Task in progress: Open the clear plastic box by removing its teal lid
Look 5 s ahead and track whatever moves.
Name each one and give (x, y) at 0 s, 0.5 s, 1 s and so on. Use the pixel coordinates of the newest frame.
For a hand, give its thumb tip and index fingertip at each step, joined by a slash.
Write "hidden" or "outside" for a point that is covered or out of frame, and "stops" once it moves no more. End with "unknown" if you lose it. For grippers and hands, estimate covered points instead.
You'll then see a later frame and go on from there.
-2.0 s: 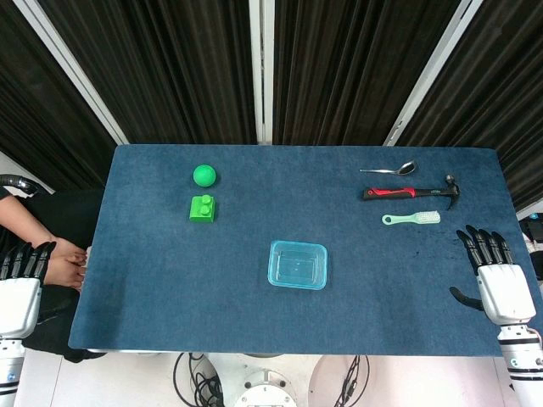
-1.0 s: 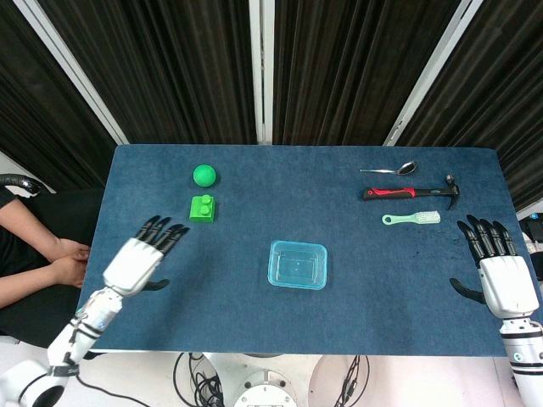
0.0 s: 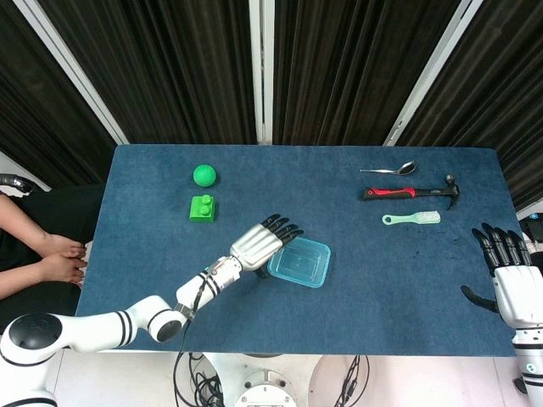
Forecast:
teal plastic lid: (300, 261) (297, 254) (297, 254) (296, 255) (277, 259) (246, 257) (236, 255) (232, 254) (236, 257) (247, 265) (256, 270)
clear plastic box: (300, 262) (297, 255) (297, 255) (296, 256) (277, 260) (246, 258) (236, 256) (232, 255) (236, 258) (247, 266) (256, 271)
green toy block: (202, 209) (202, 209) (202, 209) (202, 209) (202, 209) (202, 209) (202, 209) (202, 209) (205, 210) (219, 215) (231, 220)
left robot hand: (266, 276)/(303, 231) (252, 237)/(273, 199) (312, 250)/(324, 234) (325, 266)/(336, 251) (306, 291)/(320, 274) (268, 280)/(279, 261) (256, 260)/(263, 237) (228, 240)/(217, 215) (231, 246)/(218, 223) (268, 262)/(258, 237) (280, 280)/(281, 244)
right robot hand: (462, 287)/(473, 229) (460, 287)/(471, 230) (459, 288)/(468, 231) (462, 289)/(473, 231) (455, 290)/(464, 232) (447, 288)/(453, 232) (445, 286)/(451, 230) (445, 286)/(451, 230) (446, 287)/(453, 231) (450, 289)/(458, 233) (451, 290)/(461, 233)

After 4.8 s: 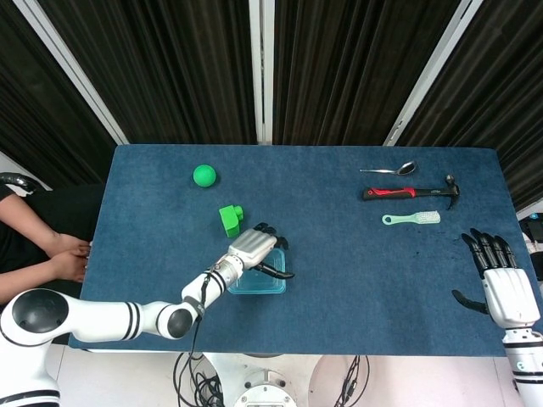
teal plastic lid: (256, 270) (256, 270) (256, 270) (260, 267) (286, 266) stops
clear plastic box: (256, 271) (256, 271) (256, 271) (260, 268) (286, 267) (288, 269) (287, 270) stops
left robot hand: (294, 276)/(287, 248) (260, 287)/(273, 240) (239, 297)/(267, 245) (237, 292)/(264, 241) (264, 290)/(290, 242) (265, 292)/(291, 244) (263, 293)/(290, 245) stops
right robot hand: (452, 291)/(462, 235) (449, 288)/(458, 231) (448, 288)/(456, 231) (445, 289)/(452, 234) (386, 290)/(381, 237) (332, 288)/(319, 243) (318, 293)/(302, 252) (308, 297)/(289, 259) (307, 296)/(288, 257) stops

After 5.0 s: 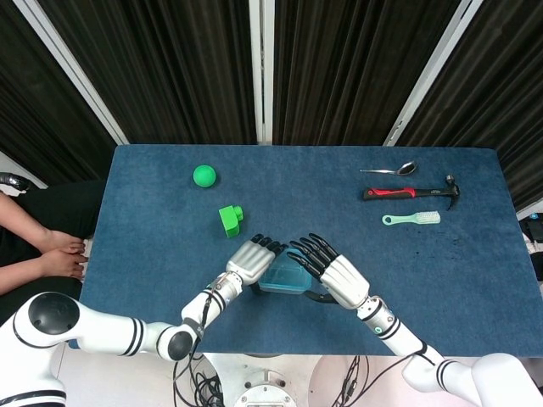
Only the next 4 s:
teal plastic lid: (284, 267) (284, 266) (285, 265) (286, 265) (289, 256) (322, 226) (345, 225) (351, 235) (350, 241)
left robot hand: (260, 293)/(287, 246) (260, 295)/(288, 247) (260, 297)/(289, 248) (258, 297)/(287, 246) (242, 291)/(267, 239) (216, 274)/(234, 221) (168, 264)/(169, 207) (109, 265)/(94, 206) (72, 294)/(53, 230)
right robot hand: (305, 293)/(287, 254) (305, 291)/(289, 252) (308, 286)/(295, 265) (310, 283)/(301, 271) (314, 270)/(307, 261) (345, 240)/(340, 230) (362, 239)/(359, 205) (400, 254)/(402, 208) (449, 282)/(456, 235)

